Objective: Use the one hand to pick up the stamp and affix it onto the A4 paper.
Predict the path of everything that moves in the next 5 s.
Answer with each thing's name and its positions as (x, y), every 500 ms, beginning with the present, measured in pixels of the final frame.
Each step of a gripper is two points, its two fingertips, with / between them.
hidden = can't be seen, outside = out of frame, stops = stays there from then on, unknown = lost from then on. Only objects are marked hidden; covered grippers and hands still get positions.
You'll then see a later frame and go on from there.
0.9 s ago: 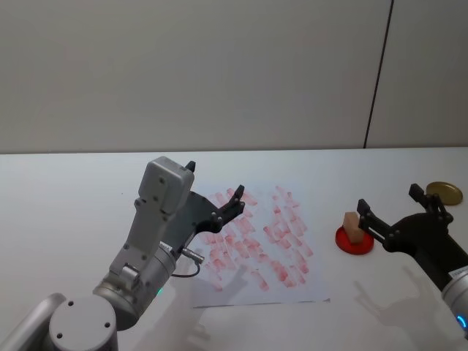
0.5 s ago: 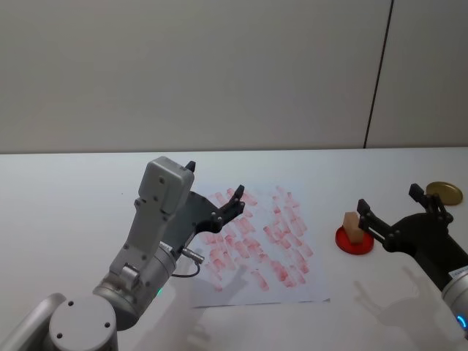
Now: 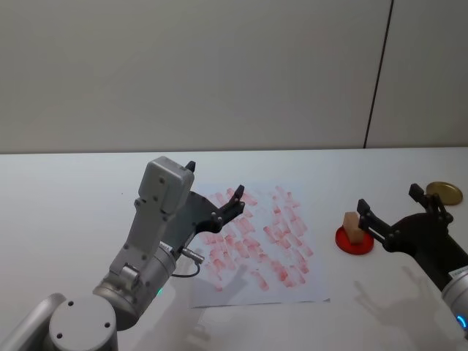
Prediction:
wooden stamp: (353, 227) (353, 227) (353, 227) (353, 227) (353, 227) (353, 227) (355, 228) (357, 224) (352, 198) (347, 173) (297, 185)
right gripper: (361, 200)/(413, 185) (363, 197)/(416, 185) (364, 200)/(418, 193) (356, 208)/(407, 203) (348, 216)/(389, 212) (344, 222)/(373, 218) (348, 225)/(364, 223) (351, 222)/(367, 221) (345, 196)/(362, 194) (340, 170)/(357, 167) (291, 184)/(307, 181)

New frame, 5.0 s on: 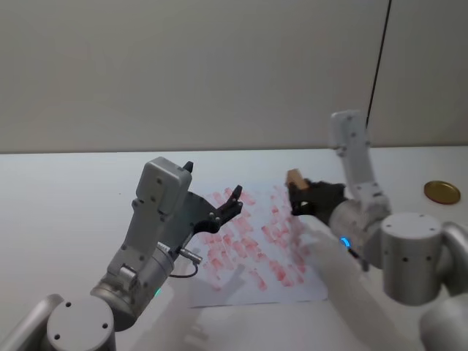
wooden stamp: (297, 185) (272, 203) (264, 211) (260, 215) (265, 201) (276, 176) (287, 151) (327, 169) (356, 193) (363, 216) (363, 227)
right gripper: (291, 184)/(307, 181) (266, 201)/(282, 197) (258, 210)/(273, 205) (255, 214)/(269, 209) (260, 200)/(275, 196) (270, 174)/(286, 171) (280, 149)/(297, 146) (319, 167)/(337, 165) (350, 194)/(367, 192) (357, 215)/(374, 214) (351, 219)/(383, 217)

